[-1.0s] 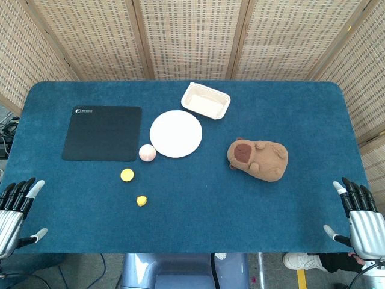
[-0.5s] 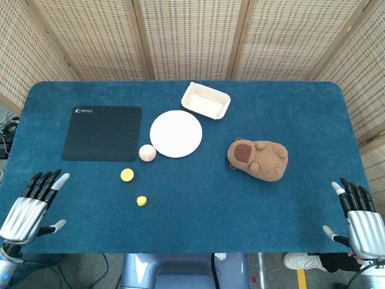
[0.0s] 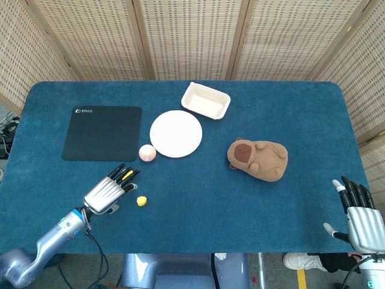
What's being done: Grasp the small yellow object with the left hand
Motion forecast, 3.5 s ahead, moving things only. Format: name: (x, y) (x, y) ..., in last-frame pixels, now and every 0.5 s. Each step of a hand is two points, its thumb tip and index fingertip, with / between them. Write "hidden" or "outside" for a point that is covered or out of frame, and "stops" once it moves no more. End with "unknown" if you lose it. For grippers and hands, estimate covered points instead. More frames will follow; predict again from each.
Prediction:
small yellow toy: (141, 201) (141, 201) (141, 201) (140, 198) (136, 180) (131, 172) (128, 175) (127, 175)
left robot hand: (117, 207)/(136, 187) (126, 205)/(142, 190) (134, 205)/(148, 192) (137, 202)/(149, 191) (132, 186)/(141, 174) (128, 179)/(135, 166) (124, 181)/(131, 169) (121, 181)/(137, 146)

